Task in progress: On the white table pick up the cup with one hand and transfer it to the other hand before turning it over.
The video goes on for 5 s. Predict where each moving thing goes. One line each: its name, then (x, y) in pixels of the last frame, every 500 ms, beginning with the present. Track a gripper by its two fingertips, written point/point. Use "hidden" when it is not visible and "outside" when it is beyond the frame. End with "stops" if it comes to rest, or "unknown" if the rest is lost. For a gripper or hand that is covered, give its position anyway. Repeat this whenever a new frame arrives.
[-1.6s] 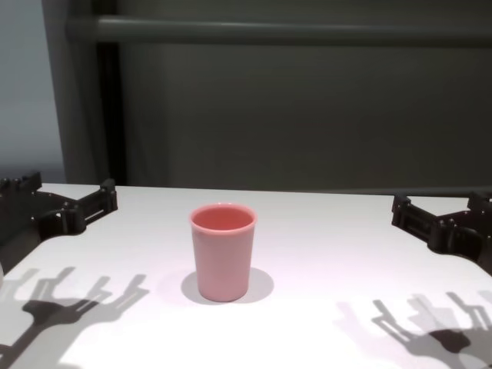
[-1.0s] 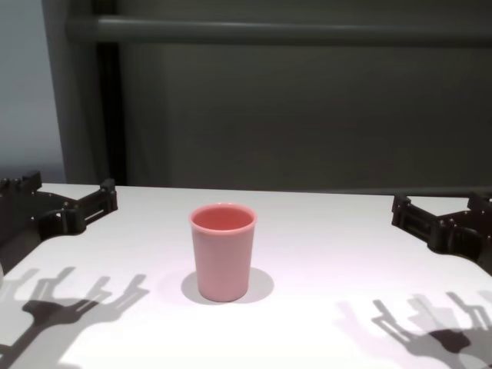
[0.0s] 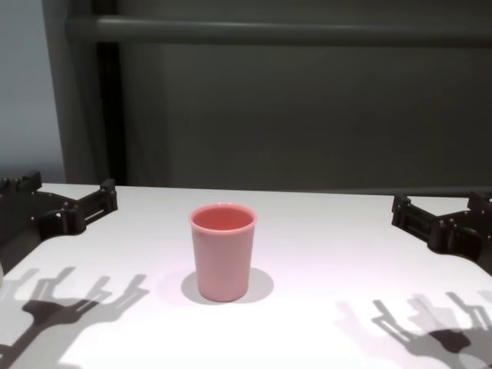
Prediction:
robot's left gripper: (34, 171)/(103, 178) (34, 171)/(103, 178) (34, 171)/(103, 178) (34, 171)/(103, 178) (35, 171)/(104, 177) (54, 154)/(120, 166) (100, 123)/(156, 154) (139, 119)/(179, 170) (159, 124)/(181, 188) (182, 146)/(183, 218) (210, 169)/(195, 240)

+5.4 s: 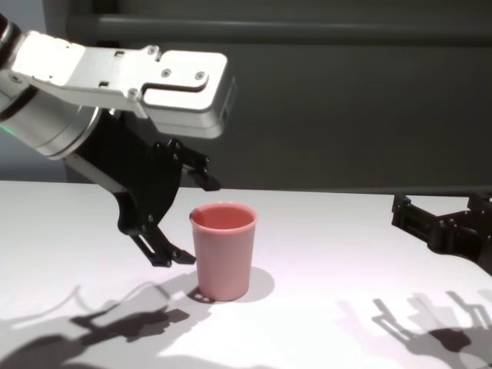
pink plastic cup: (223, 251) (223, 251) (223, 251) (223, 251) (227, 250) (242, 244) (243, 231) (252, 186) (266, 115) (286, 63) (314, 34)
robot's left gripper: (223, 184)/(202, 253) (236, 200)/(210, 267) (245, 215)/(216, 281) (250, 223)/(223, 283) (255, 234)/(237, 276) (253, 250)/(245, 268) (250, 248)/(247, 255) (271, 191)/(271, 196) (277, 110)/(279, 113) (291, 48)/(294, 50) (325, 24)/(328, 25)

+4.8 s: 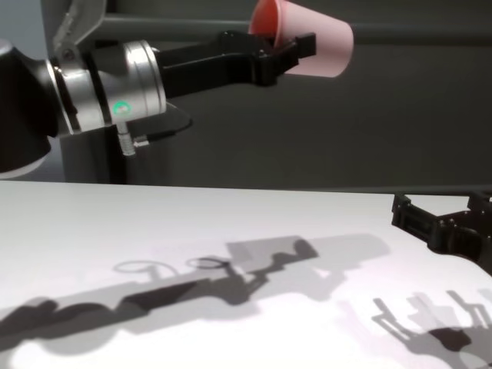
pink plastic cup: (301, 37) (332, 29) (349, 25) (357, 25) (362, 27) stops
robot's left gripper: (311, 30)/(314, 32) (341, 17)/(344, 17) (356, 7)/(359, 8) (365, 7)/(368, 7) stops
robot's right gripper: (401, 198)/(474, 195) (401, 198)/(474, 195) (401, 198)/(474, 195) (401, 198)/(474, 195) (401, 198)/(474, 195) (401, 198)/(474, 195) (401, 198)/(474, 195) (399, 196)/(472, 193) (400, 179)/(470, 181) (422, 137)/(482, 159) (448, 86)/(483, 132)

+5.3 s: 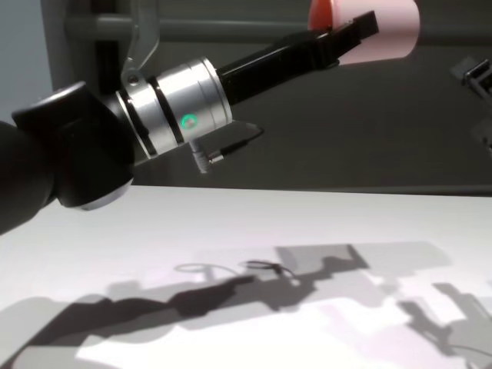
robot's right gripper: (448, 65)/(467, 120) (433, 43)/(431, 109) (437, 25)/(420, 94) (440, 8)/(417, 78) outside/(411, 65) outside/(405, 58) outside/(395, 57) outside/(384, 55) outside/(378, 53) outside/(367, 49) outside/(362, 49)

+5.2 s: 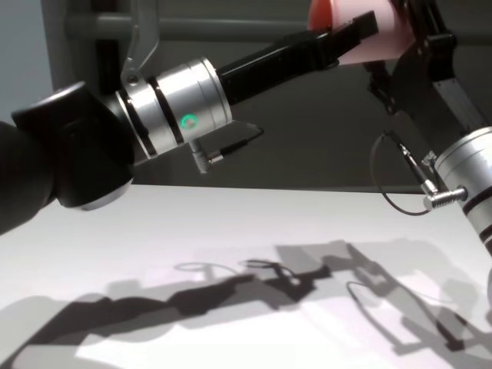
robot's left gripper: (367, 9)/(371, 8) (367, 9)/(370, 9) (367, 9)/(370, 9) (367, 9)/(370, 9) (367, 9)/(372, 8) (361, 12)/(378, 9) (332, 24)/(365, 18) (297, 32)/(343, 27) (248, 44)/(302, 43) (183, 51)/(241, 49) (133, 68)/(197, 66)

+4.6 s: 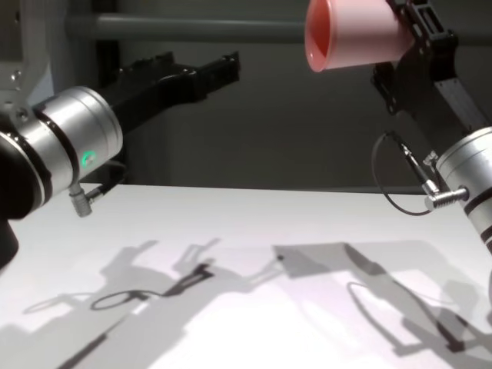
pink plastic cup: (359, 31) (359, 31) (359, 31) (359, 31) (359, 31) (358, 31) (353, 30) (326, 48) (292, 64) (280, 97) (273, 121)
robot's left gripper: (166, 55)/(226, 53) (122, 74)/(187, 71) (98, 91)/(167, 88) (95, 117)/(165, 114) (96, 128)/(165, 126) stops
robot's right gripper: outside/(365, 41) outside/(365, 41) outside/(365, 41) outside/(365, 41) outside/(365, 41) outside/(365, 38) outside/(362, 34) outside/(342, 38) (294, 18)/(314, 48) (268, 53)/(298, 69) (259, 104)/(294, 106)

